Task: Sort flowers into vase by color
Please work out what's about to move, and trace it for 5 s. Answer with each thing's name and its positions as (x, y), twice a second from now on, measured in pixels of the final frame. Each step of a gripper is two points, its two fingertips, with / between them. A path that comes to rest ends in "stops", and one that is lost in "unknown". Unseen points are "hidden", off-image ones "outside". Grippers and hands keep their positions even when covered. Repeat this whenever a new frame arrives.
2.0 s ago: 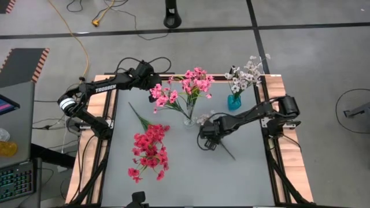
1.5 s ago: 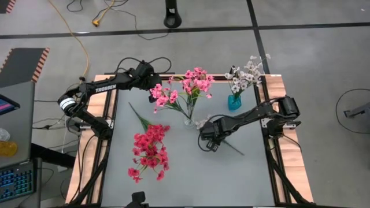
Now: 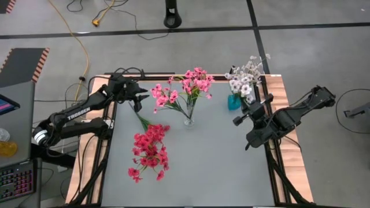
white flower sprig: (243, 94) (242, 93) (218, 99) (211, 101) (233, 97) (244, 92) (242, 88) (238, 83) (238, 82) (238, 83) (239, 86)
robot's right gripper: (239, 95)/(240, 94) (241, 91)/(242, 90) (214, 104)/(215, 103) (213, 103)/(214, 102) (229, 99)/(230, 98) (238, 91)/(239, 90) (238, 87)/(239, 86) (235, 86)/(236, 85) (234, 86)/(235, 85) (236, 87)/(237, 86) (233, 91)/(239, 86)

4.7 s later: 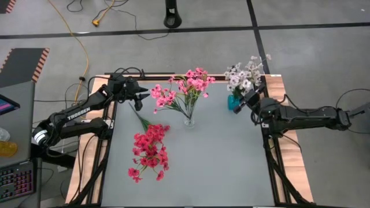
robot's left gripper: (148, 90)/(149, 94) (148, 90)/(149, 94) (148, 91)/(150, 94) (148, 91)/(150, 94) (149, 94)/(150, 98) (152, 103)/(152, 107) (153, 107)/(153, 111) (154, 110)/(154, 114) (152, 113)/(152, 117) (152, 113)/(152, 117) (150, 115)/(150, 120)
robot's right gripper: (235, 88)/(238, 86) (235, 94)/(242, 88) (236, 103)/(242, 97) (242, 107)/(249, 102) (238, 120)/(243, 114) (233, 130)/(234, 127) (234, 125)/(234, 124) (233, 122)/(233, 121) (233, 123)/(233, 123) (232, 121)/(232, 121) (231, 119)/(231, 118)

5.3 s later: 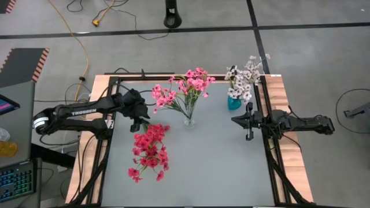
red flower sprig: (152, 128) (152, 128) (152, 128) (152, 128) (152, 128) (152, 126) (151, 114) (150, 101) (142, 87) (133, 76) (130, 81)
robot's left gripper: (149, 118)/(149, 122) (145, 122)/(145, 126) (147, 118)/(147, 123) (145, 119)/(143, 126) (146, 121)/(143, 127) (145, 122)/(144, 125) (144, 123)/(144, 123) (142, 107)/(142, 107) (135, 97)/(135, 97) (133, 87)/(133, 87) (137, 95)/(137, 95)

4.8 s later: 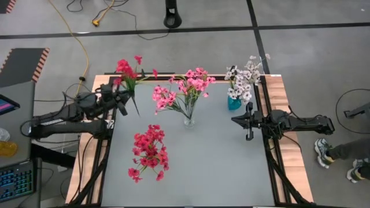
red flower sprig: (130, 77) (131, 88) (132, 99) (134, 106) (137, 109) (137, 110) (137, 110) (138, 112) (139, 114) (143, 117) (144, 120)
red flower bouquet: (149, 156) (149, 156) (149, 156) (149, 156) (149, 157) (148, 157) (147, 156) (146, 157) (146, 157) (144, 155) (141, 156)
robot's left gripper: (134, 91)/(134, 91) (138, 100)/(138, 100) (139, 114)/(139, 114) (141, 123)/(141, 123) (144, 126)/(144, 126) (144, 127)/(144, 128) (144, 128)/(144, 128) (144, 129)/(144, 129) (144, 131)/(144, 131) (147, 132)/(147, 132) (147, 135)/(147, 135)

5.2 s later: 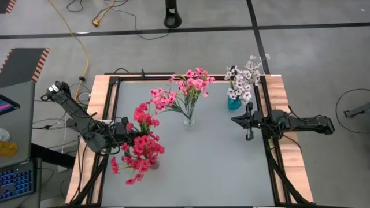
red flower sprig: (145, 121) (145, 125) (146, 127) (146, 127) (146, 128) (146, 129) stops
robot's right gripper: (231, 119)/(231, 118) (231, 119)/(231, 118) (231, 119)/(231, 118) (237, 113)/(237, 112) (233, 114)/(232, 107) (210, 127)/(209, 115) (187, 142)/(187, 129) (163, 157)/(163, 145) (149, 166)/(148, 153) stops

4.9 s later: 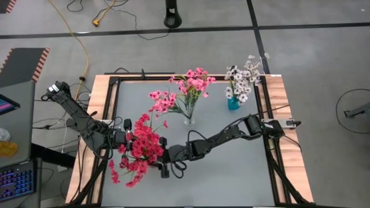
red flower sprig: (146, 132) (146, 135) (145, 136) (143, 136) (142, 137) (140, 137) (138, 137) (136, 137) (132, 138) stops
robot's left gripper: (148, 142)/(148, 142) (148, 145)/(148, 145) (147, 148)/(147, 148) (147, 147)/(147, 150) (147, 149)/(146, 153) (148, 147)/(147, 153) (145, 147)/(143, 155) (143, 148)/(140, 156) (140, 148)/(137, 156) (134, 143)/(131, 151) (133, 138)/(131, 145)

